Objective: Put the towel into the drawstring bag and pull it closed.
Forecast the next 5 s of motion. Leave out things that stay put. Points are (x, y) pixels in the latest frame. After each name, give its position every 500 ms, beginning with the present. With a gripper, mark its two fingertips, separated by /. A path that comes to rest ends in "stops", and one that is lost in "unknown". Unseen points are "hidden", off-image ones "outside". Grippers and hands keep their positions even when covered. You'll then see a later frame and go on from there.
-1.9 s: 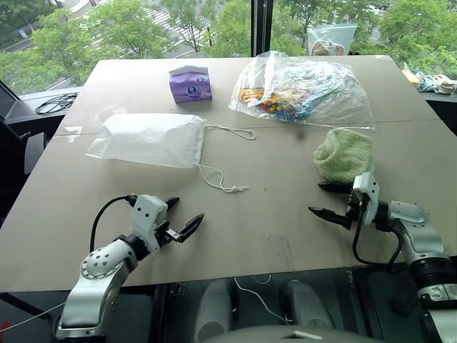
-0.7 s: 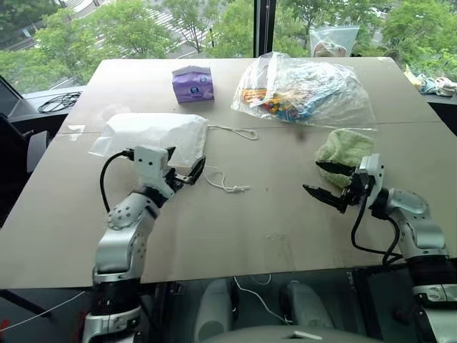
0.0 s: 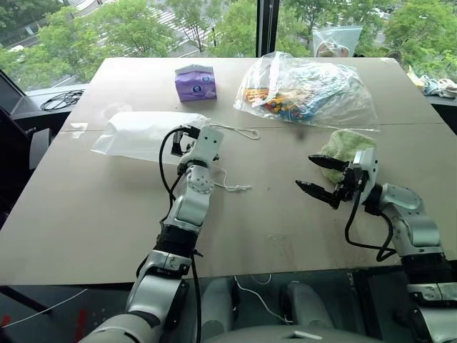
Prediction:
white drawstring bag: (154, 137) (151, 136) (135, 137) (121, 137) (114, 136) (108, 135) (107, 133) (107, 131) (114, 129) (139, 122) (148, 118)
left gripper: (178, 131)/(204, 134) (172, 136)/(198, 136) (146, 136)/(175, 136) (126, 137)/(155, 136) (120, 140)/(147, 137) (115, 142)/(137, 137) (117, 139)/(132, 136) (119, 137)/(127, 135) (133, 129)/(138, 129) (158, 119)/(162, 119) (165, 112)/(169, 112)
right gripper: (296, 181)/(308, 157) (296, 179)/(310, 155) (298, 178)/(312, 153) (299, 176)/(313, 151) (299, 177)/(312, 152) (298, 177)/(312, 152) (297, 175)/(309, 149) (295, 172)/(307, 146) (294, 172)/(305, 145) (327, 152)/(351, 130) (338, 163)/(364, 141)

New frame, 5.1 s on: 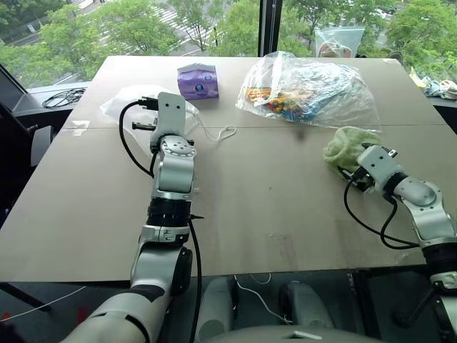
white drawstring bag: (149, 118) (150, 119) (154, 120) (156, 121) (178, 128) (201, 134) (204, 132) (205, 126) (206, 126) (218, 123) (216, 124)
green towel: (353, 154) (356, 144) (354, 147) (335, 152) (276, 167) (238, 177) (232, 161) (244, 152) (249, 158) (234, 163) (236, 164)
left gripper: (166, 111)/(170, 111) (166, 113)/(170, 113) (165, 113)/(169, 113) (169, 111)/(173, 111) (187, 123)/(190, 125) (206, 133)/(207, 136) (206, 129)/(207, 132) (207, 124)/(208, 127) (211, 123)/(212, 126) (221, 125)/(222, 128) (228, 129)/(228, 132)
right gripper: (338, 167)/(364, 144) (347, 153)/(363, 143) (350, 152)/(355, 149) (330, 160)/(333, 155) (278, 176)/(281, 171) (239, 184)/(241, 180) (236, 167)/(239, 162) (250, 156)/(253, 152) (251, 169)/(253, 165) (233, 167)/(235, 164) (233, 169)/(236, 165)

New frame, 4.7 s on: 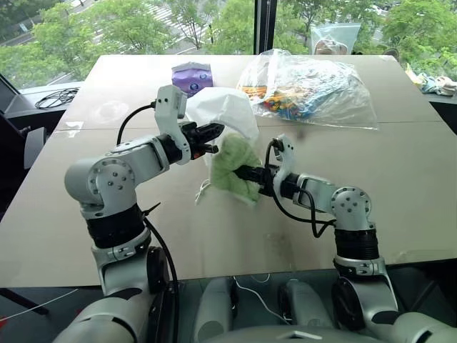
white drawstring bag: (221, 124) (214, 124) (207, 123) (221, 125) (241, 136) (239, 129) (238, 123) stops
green towel: (235, 167) (237, 162) (237, 156) (240, 144) (246, 134) (244, 130) (243, 126) (243, 126) (240, 125) stops
left gripper: (224, 125)/(224, 128) (230, 132)/(231, 135) (238, 139)/(238, 142) (254, 148)/(255, 151) (271, 156)/(272, 159) (258, 138)/(259, 140) (247, 123)/(248, 126) (246, 122)/(246, 125) (241, 119)/(244, 122) (226, 111)/(240, 116) (240, 138)/(250, 143)
right gripper: (233, 171)/(236, 168) (233, 167)/(236, 164) (233, 162)/(236, 158) (244, 150)/(247, 146) (257, 139)/(262, 135) (254, 152)/(267, 143) (255, 162)/(275, 148) (268, 158)/(288, 147) (281, 155)/(286, 152) (299, 147)/(303, 145) (299, 145)/(302, 143)

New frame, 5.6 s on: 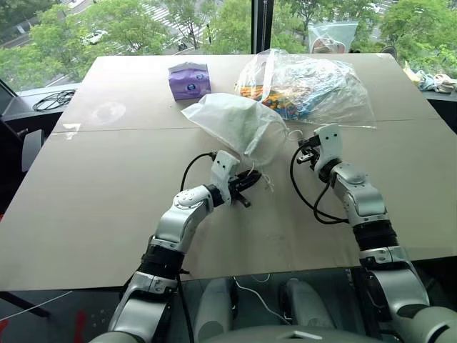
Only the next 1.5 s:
white drawstring bag: (241, 126) (245, 124) (250, 122) (256, 119)
green towel: (243, 122) (247, 122) (253, 122) (259, 121)
left gripper: (257, 171)/(261, 174) (212, 167)/(216, 170) (160, 162)/(164, 164) (138, 146)/(146, 144)
right gripper: (298, 142)/(302, 140) (316, 139)/(319, 137) (338, 134)/(342, 132) (326, 129)/(344, 126)

